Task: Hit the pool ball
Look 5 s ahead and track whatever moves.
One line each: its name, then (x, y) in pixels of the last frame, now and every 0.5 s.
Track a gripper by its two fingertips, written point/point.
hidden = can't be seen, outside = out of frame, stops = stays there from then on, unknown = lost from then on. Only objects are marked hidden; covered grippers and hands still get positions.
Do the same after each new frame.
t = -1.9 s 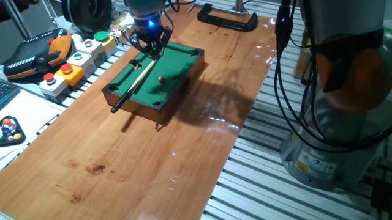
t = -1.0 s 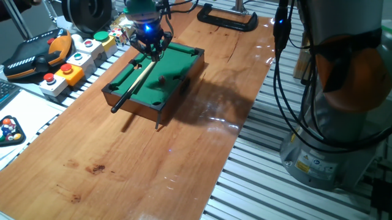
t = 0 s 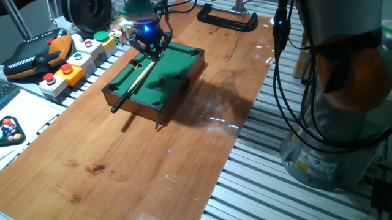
gripper: (155, 59)/(155, 59) (155, 59)/(155, 59) (149, 60)/(149, 60) (145, 62)/(145, 62) (143, 63)/(143, 63) (141, 66)/(141, 66) (137, 69)/(141, 70) (131, 72)/(144, 75) (132, 74)/(144, 77) stops

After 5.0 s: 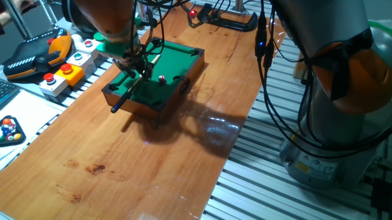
wooden cue stick with black handle: (135, 84) (135, 84) (136, 83) (134, 74) (129, 74) (123, 75) (119, 77) (118, 79) (116, 80) (114, 82) (109, 86)
gripper: (134, 76)/(145, 79) (135, 76)/(144, 79) (138, 77)/(142, 78) (138, 69)/(142, 70) (132, 68)/(135, 69) (128, 72)/(130, 73) (125, 74)/(128, 76) (123, 78)/(126, 80) (123, 78)/(126, 80) (123, 78)/(126, 80) (120, 79)/(123, 81)

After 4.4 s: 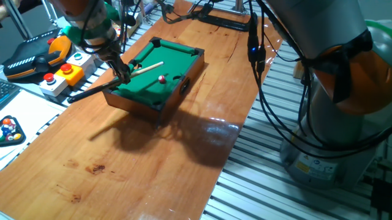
wooden cue stick with black handle: (115, 82) (110, 85) (104, 88) (100, 89) (97, 87) stops
gripper: (123, 78)/(126, 80) (122, 78)/(124, 81) (113, 83)/(115, 86) (109, 86)/(110, 88) (106, 85)/(107, 87) stops

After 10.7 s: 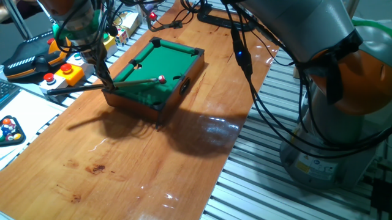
wooden cue stick with black handle: (102, 86) (102, 86) (104, 84) (109, 81) (109, 82) (112, 81) (120, 81) (126, 80) (130, 81) stops
red and white pool ball: (162, 79) (162, 79) (163, 79) (170, 77) hidden hidden hidden hidden hidden hidden hidden
gripper: (110, 84)/(111, 87) (110, 84)/(111, 87) (112, 83)/(113, 86) (117, 80)/(118, 82) (116, 79)/(118, 82) (120, 78)/(122, 80) (127, 76)/(130, 78) (132, 75)/(135, 76) (134, 76)/(138, 77) stops

